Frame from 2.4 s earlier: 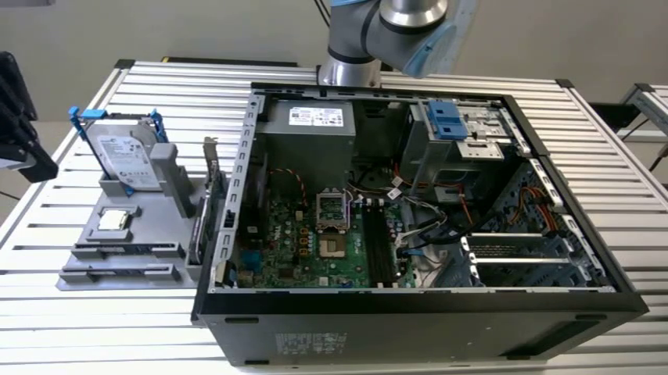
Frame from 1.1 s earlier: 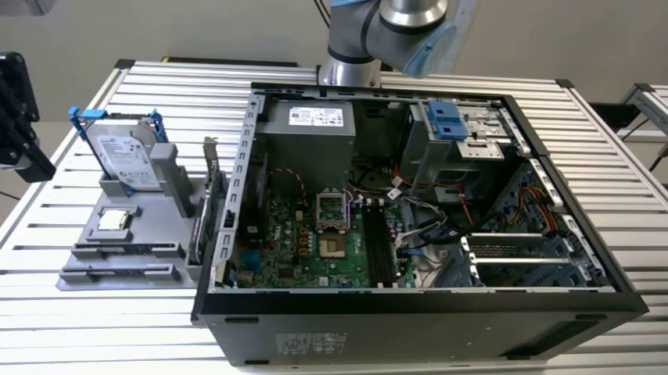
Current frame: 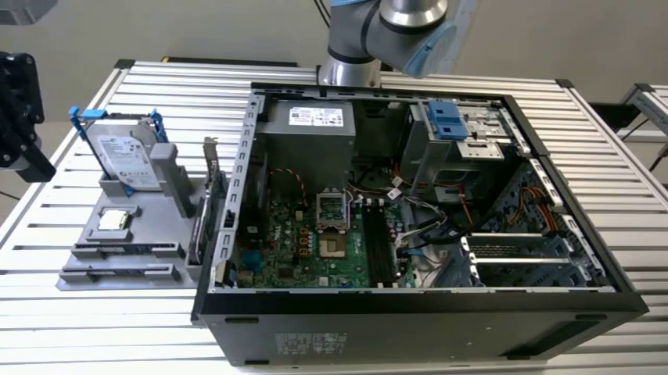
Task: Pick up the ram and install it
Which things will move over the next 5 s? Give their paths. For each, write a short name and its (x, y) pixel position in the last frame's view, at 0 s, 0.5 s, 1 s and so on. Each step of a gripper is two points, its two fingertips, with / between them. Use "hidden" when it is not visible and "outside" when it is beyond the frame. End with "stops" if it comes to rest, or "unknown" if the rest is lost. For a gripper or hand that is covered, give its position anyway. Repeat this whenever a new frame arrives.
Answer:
gripper: (44, 177)/(44, 177) (44, 177)/(44, 177) (43, 177)/(43, 177) (43, 177)/(43, 177) (42, 178)/(42, 178) (42, 178)/(42, 178) (42, 178)/(42, 178) (42, 178)/(42, 178) (3, 205)/(60, 137) stops

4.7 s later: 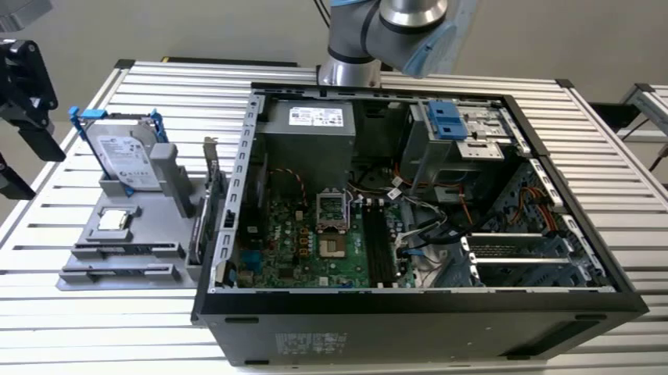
gripper: (3, 205)/(60, 137) (3, 205)/(60, 137) (4, 208)/(61, 140) (9, 211)/(63, 143) (14, 214)/(63, 146) (17, 215)/(64, 148) (21, 219)/(66, 151) (26, 223)/(69, 156) (31, 227)/(72, 160) (35, 231)/(74, 164) (39, 235)/(77, 168)

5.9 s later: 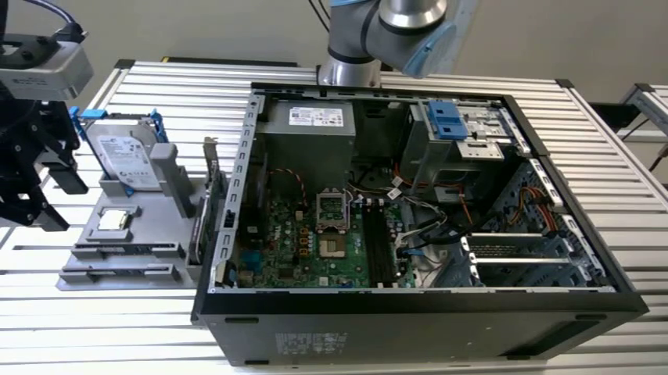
gripper: (44, 239)/(80, 172) (45, 239)/(81, 173) (46, 240)/(82, 175) (49, 241)/(84, 176) (52, 242)/(87, 177) (54, 243)/(88, 179) (57, 245)/(90, 181) (59, 248)/(91, 184) (62, 250)/(93, 186) (66, 253)/(96, 190) (71, 257)/(99, 195)

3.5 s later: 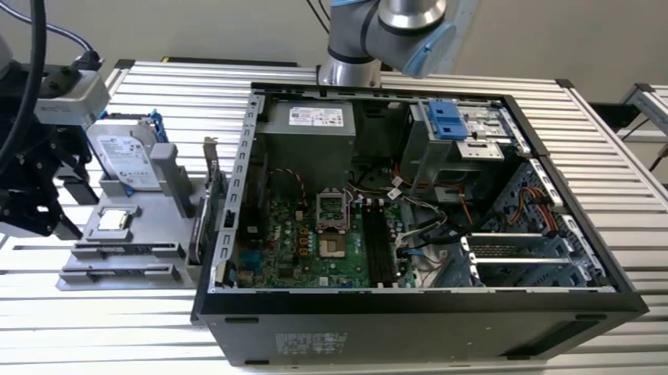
gripper: (59, 248)/(91, 184) (62, 250)/(93, 186) (66, 253)/(96, 190) (71, 257)/(99, 195) (73, 260)/(101, 198) (76, 263)/(103, 201) (78, 266)/(105, 204) (80, 269)/(106, 207) (81, 272)/(107, 210) (83, 275)/(108, 213) (84, 278)/(109, 216)

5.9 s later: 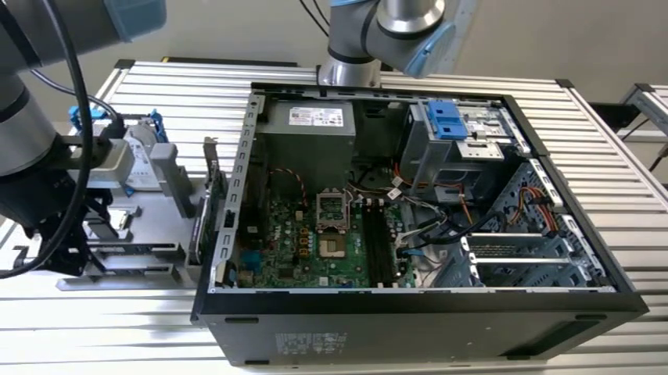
gripper: (86, 283)/(111, 221) (87, 287)/(112, 224) (88, 290)/(113, 228) (90, 292)/(114, 230) (93, 295)/(116, 233) (95, 298)/(118, 236) (98, 299)/(120, 238) (100, 299)/(122, 239) stops

